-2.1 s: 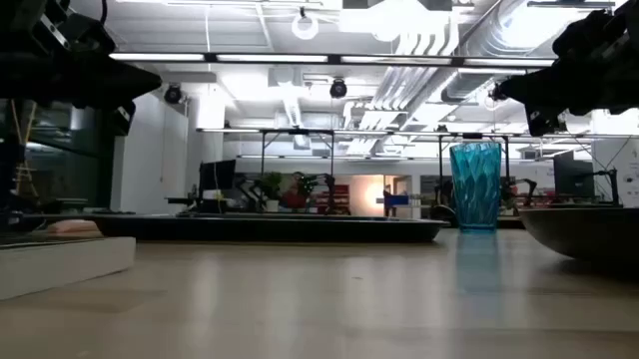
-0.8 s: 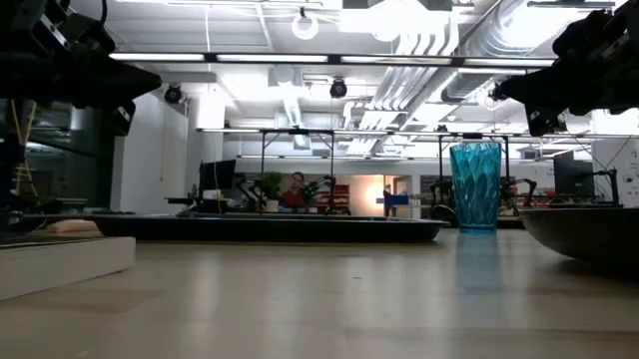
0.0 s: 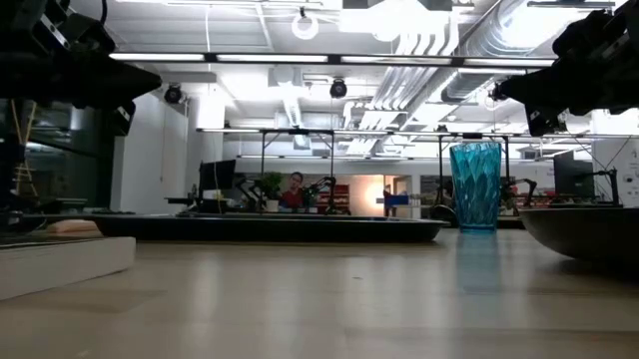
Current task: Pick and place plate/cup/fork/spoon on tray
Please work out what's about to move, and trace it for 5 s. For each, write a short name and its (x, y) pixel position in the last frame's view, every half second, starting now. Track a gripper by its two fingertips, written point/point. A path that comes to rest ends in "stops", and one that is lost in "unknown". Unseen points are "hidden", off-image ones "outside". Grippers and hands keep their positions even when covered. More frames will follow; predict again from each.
robot's right gripper: (500, 92)/(500, 92) (500, 92)/(500, 92) (500, 92)/(500, 92) (500, 92)/(500, 92) (500, 92)/(500, 92) (500, 92)/(500, 92) (500, 92)/(500, 92) (492, 30)/(491, 34) (456, 96)/(474, 94) (449, 139)/(465, 134) (459, 173)/(473, 168)

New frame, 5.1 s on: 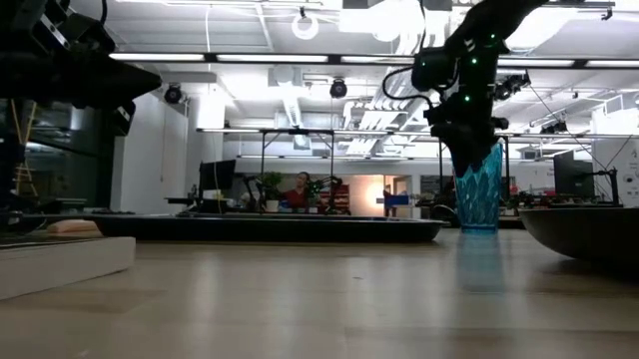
blue translucent cup: (477, 185) (435, 160) (393, 135) (380, 152) (373, 179) stops
robot's right gripper: (461, 177)/(474, 172) (474, 165)/(475, 165) (392, 113)/(392, 113) (372, 164)/(372, 164) (369, 169)/(369, 169) (363, 168)/(363, 168) (354, 167)/(358, 167) (353, 155)/(358, 155) (370, 108)/(374, 112) (414, 97)/(415, 104) (412, 42)/(411, 55)

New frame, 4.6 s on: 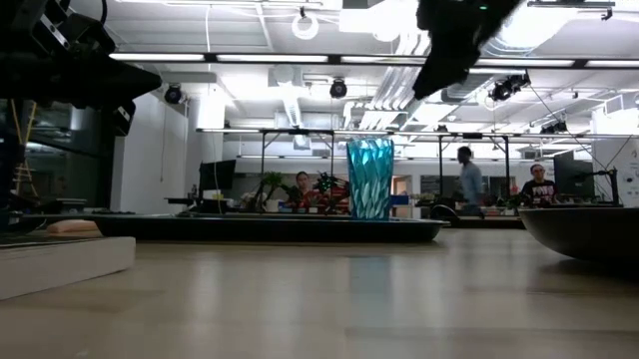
robot's left gripper: (160, 83)/(160, 83) (160, 83)/(160, 83) (160, 83)/(160, 83) (160, 83)/(160, 83) (160, 83)/(160, 83) (160, 83)/(160, 83) (168, 65)/(168, 65) (183, 85)/(191, 78) (168, 127)/(184, 127) (159, 135)/(176, 135) (112, 176)/(134, 179)
robot's right gripper: (415, 89)/(416, 97) (413, 41)/(412, 54) (412, 44)/(412, 56) (412, 50)/(413, 62) stops

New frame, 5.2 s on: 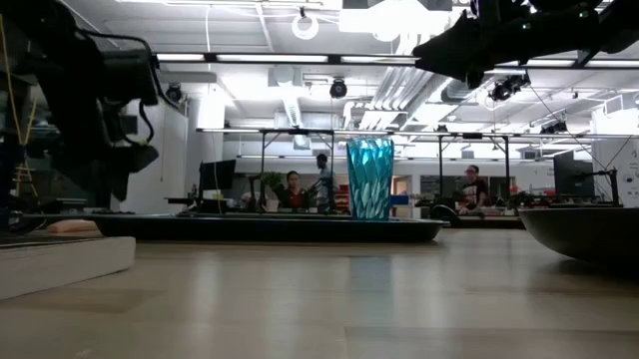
fork with wooden handle: (60, 228) (60, 228) (61, 228) (62, 228) (65, 217) (107, 152) (200, 27) (235, 22) (265, 24) (288, 27) (298, 31)
robot's left gripper: (98, 194)/(120, 198) (88, 213)/(110, 220) (90, 222)/(110, 230) (98, 228)/(102, 229) (96, 208)/(100, 210) (149, 168)/(153, 167) (224, 18)/(222, 11) (277, 12)/(274, 4) (296, 20)/(294, 11) (297, 27)/(295, 18) (319, 30)/(317, 21)
robot's right gripper: (412, 54)/(414, 65) (412, 55)/(414, 65) (412, 54)/(414, 65) (412, 54)/(414, 65) (412, 56)/(414, 66) (412, 56)/(414, 66) (412, 27)/(409, 42) (363, 17)/(359, 34) outside/(325, 10) outside/(325, 10) outside/(326, 2)

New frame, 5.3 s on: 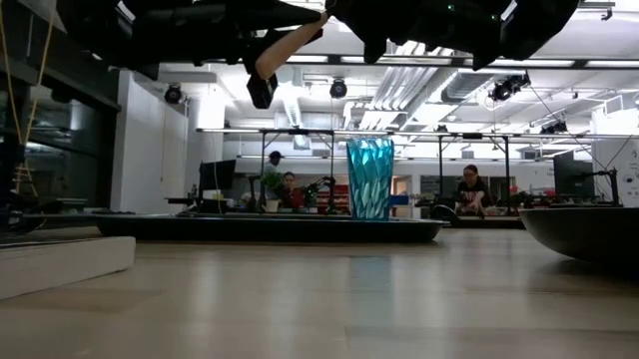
fork with wooden handle: (304, 33) (309, 42) (325, 87) (319, 110) (300, 105) (293, 97) (265, 107) (215, 123) (183, 168) (168, 192) (157, 208)
robot's left gripper: (318, 28)/(316, 19) (317, 30)/(315, 19) (282, 87)/(285, 78) (281, 119)/(282, 116) (292, 121)/(295, 116) (295, 121)/(296, 119) (265, 141)/(265, 140) (213, 134)/(215, 133) (184, 186)/(186, 183) (164, 211)/(166, 208) (154, 220)/(159, 215)
robot's right gripper: outside/(326, 5) (329, 2)/(329, 2) (340, 68)/(340, 68) (301, 80)/(301, 80) (295, 67)/(295, 67) (293, 58)/(293, 58) (301, 80)/(304, 85) (334, 73)/(336, 82) (330, 66)/(333, 76) (326, 59)/(329, 70) (324, 57)/(328, 68)

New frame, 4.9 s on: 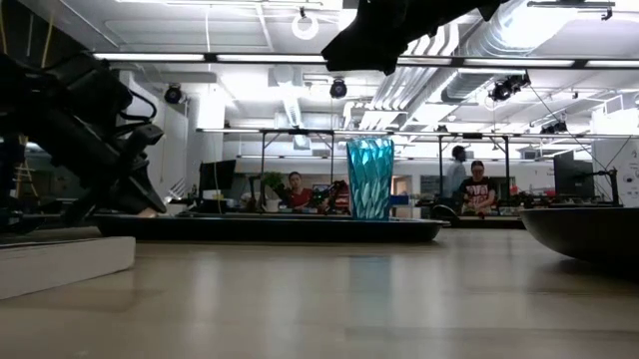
blue translucent cup: (370, 181) (368, 181) (368, 181) (368, 181) (368, 181) (368, 181) (368, 181) (368, 181) (364, 181) (358, 181) (351, 181)
fork with wooden handle: (158, 205) (155, 219) hidden hidden hidden hidden hidden hidden hidden hidden hidden
black tray: (268, 228) (264, 228) (264, 228) (264, 228) (264, 228) (264, 228) (264, 228) (264, 228) (258, 228) (249, 228) (239, 228)
robot's left gripper: (157, 218)/(161, 214) (153, 221)/(161, 214) (188, 171)/(190, 170) (201, 199)/(201, 199) (205, 218)/(205, 218) (198, 212)/(198, 212) (200, 211)/(200, 211) (218, 206)/(218, 206) (219, 221)/(219, 221) (195, 222)/(195, 222) (183, 215)/(183, 215)

